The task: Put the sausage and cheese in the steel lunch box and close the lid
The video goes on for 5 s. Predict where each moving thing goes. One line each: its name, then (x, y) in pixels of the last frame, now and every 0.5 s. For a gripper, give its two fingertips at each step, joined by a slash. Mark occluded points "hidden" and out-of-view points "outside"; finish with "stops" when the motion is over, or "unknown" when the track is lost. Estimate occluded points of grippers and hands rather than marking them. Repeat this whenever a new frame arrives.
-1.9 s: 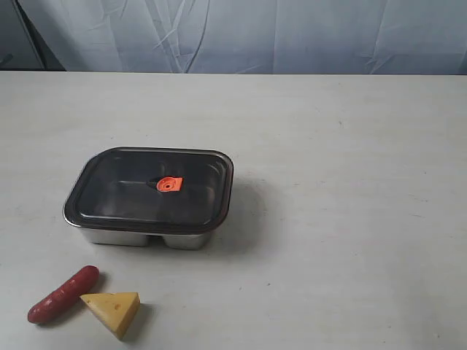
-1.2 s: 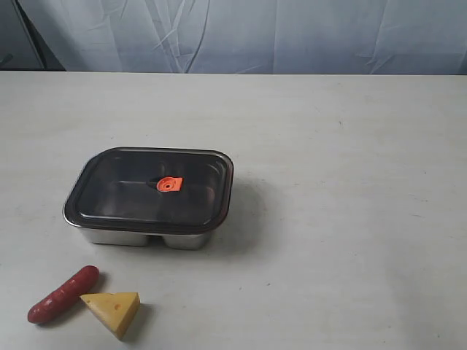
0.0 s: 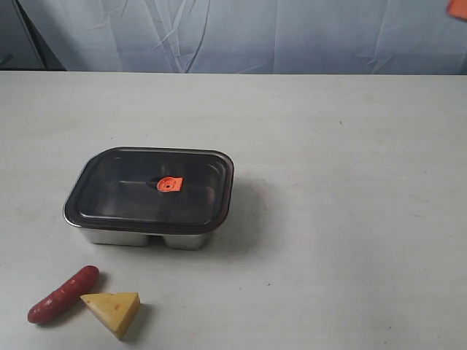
dark translucent lid with orange valve: (150, 189) (150, 189) (150, 189) (150, 189) (150, 189) (149, 189) (146, 187) (139, 166) (152, 132) (253, 102) (340, 83)
robot's right gripper: (441, 10)/(441, 11) (265, 118)/(283, 130) (241, 153)/(255, 166) (227, 166)/(240, 179) (214, 173)/(228, 185) (218, 177)/(227, 184) (217, 177)/(222, 182) (212, 160)/(215, 162) (221, 98)/(223, 101) (309, 46)/(313, 46) (362, 54)/(365, 51)

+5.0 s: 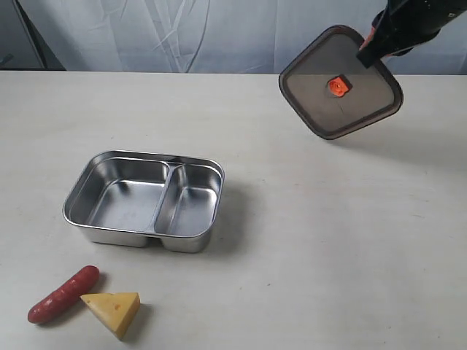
dark translucent lid with orange valve: (340, 83) (296, 112) (281, 148) (284, 158) (288, 168) (291, 178) stops
robot's right gripper: (362, 54)/(365, 51) (293, 110)/(294, 107) (262, 170)/(262, 170) (255, 194)/(260, 175) (258, 197)/(267, 175) (255, 211)/(262, 189) (124, 228)/(124, 187) (61, 291)/(57, 243) (54, 317)/(51, 270) (125, 172)/(131, 144) (136, 135)/(136, 134)

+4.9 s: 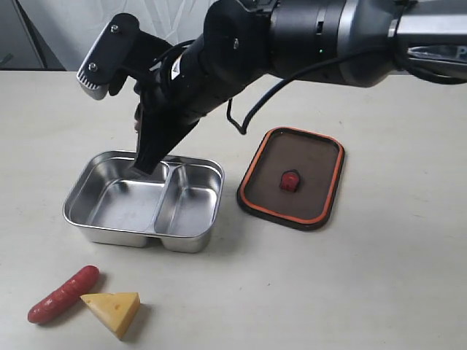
red sausage: (63, 295) (63, 295) (63, 295) (63, 295) (63, 295) (63, 295) (63, 295) (63, 295) (66, 291) (67, 289) (70, 287)
robot's right gripper: (141, 128)/(141, 128) (126, 139)/(126, 139) (125, 148)/(125, 148) (121, 150)/(121, 150) (96, 272)/(96, 251) (63, 300)/(66, 259) (47, 312)/(46, 272) (55, 318)/(52, 279) (57, 305)/(55, 277) (64, 304)/(61, 276) (67, 298)/(64, 270)

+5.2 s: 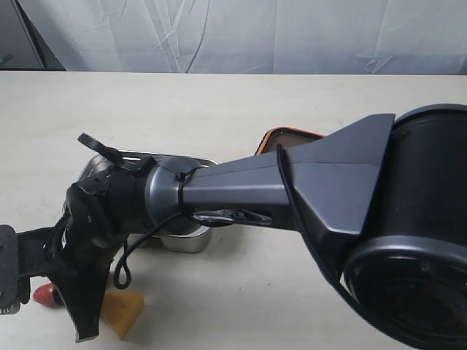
red sausage: (71, 286) (78, 288) (84, 290) (88, 291) (87, 289) (81, 272) (87, 219) (103, 178) (126, 198) (131, 196) (131, 198)
yellow cheese wedge: (119, 311) (122, 312) (126, 313) (131, 315) stops
robot's right gripper: (71, 299)/(68, 271) (76, 303)/(71, 277) (89, 309)/(84, 284) (86, 307)/(82, 281) (84, 305)/(80, 280) (73, 295)/(70, 269) (70, 243)/(68, 217) (105, 178)/(108, 156) (114, 187)/(123, 152) (133, 221)/(148, 188) (99, 281)/(116, 241)

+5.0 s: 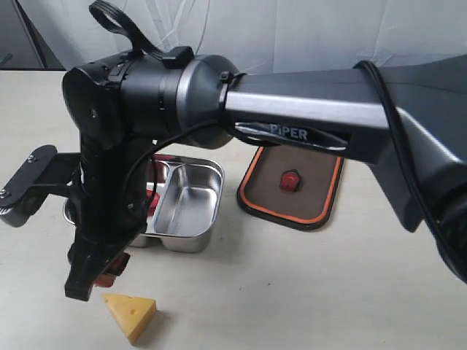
yellow cheese wedge: (131, 315) (131, 315) (131, 315) (131, 315) (131, 315) (132, 316) (130, 293) (140, 239) (183, 195) (194, 214) (192, 215)
robot's right gripper: (99, 281)/(116, 241) (101, 316)/(123, 275) (96, 313)/(120, 273) (96, 317)/(121, 278) (108, 330)/(129, 289) (115, 340)/(136, 300) (109, 330)/(129, 293) (138, 218)/(158, 185) (172, 187)/(194, 162) (171, 194)/(197, 163) (167, 181)/(194, 150)

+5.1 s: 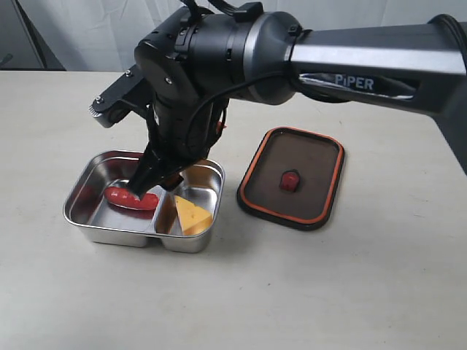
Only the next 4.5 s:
dark translucent lid with orange valve: (291, 178) (291, 178) (291, 178) (291, 178) (291, 178) (291, 178) (291, 178) (291, 178) (291, 183) (293, 167)
robot's right gripper: (167, 181)/(194, 150) (163, 177)/(190, 146) (162, 171)/(189, 140) (205, 98)/(205, 98) (313, 113)/(313, 113) (341, 155)/(374, 150) (316, 186)/(344, 184) (318, 189)/(346, 187) (328, 187)/(336, 187) (332, 167)/(340, 167)

